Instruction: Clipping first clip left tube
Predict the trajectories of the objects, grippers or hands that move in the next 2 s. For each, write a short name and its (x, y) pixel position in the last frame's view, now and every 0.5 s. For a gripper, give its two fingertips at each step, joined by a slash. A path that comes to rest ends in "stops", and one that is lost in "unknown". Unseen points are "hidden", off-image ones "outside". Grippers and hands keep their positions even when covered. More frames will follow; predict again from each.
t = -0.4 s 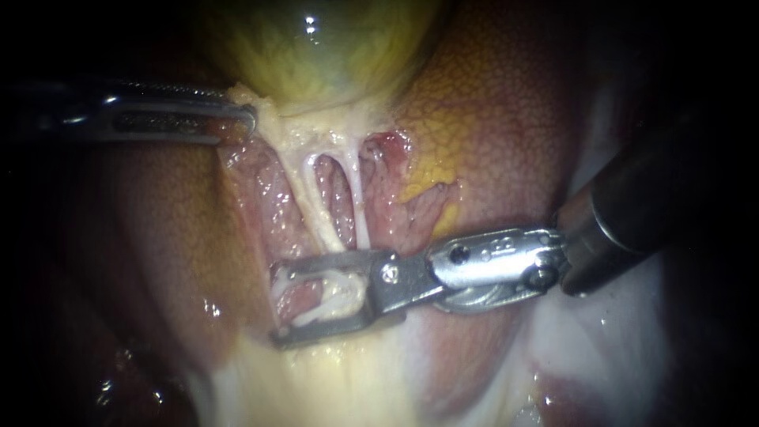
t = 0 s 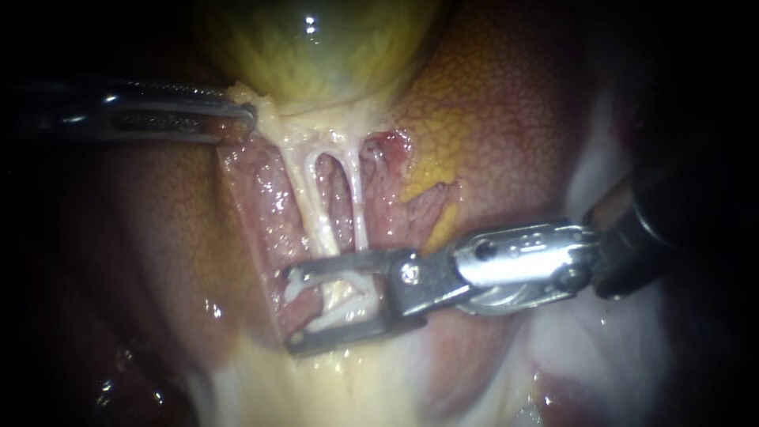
white surgical clip: (333, 298) (369, 260) (380, 254) (372, 250) (352, 286)
right gripper: (283, 272)/(288, 348) (323, 234)/(325, 314) (339, 230)/(340, 301) (332, 228)/(333, 295) (307, 269)/(323, 336)

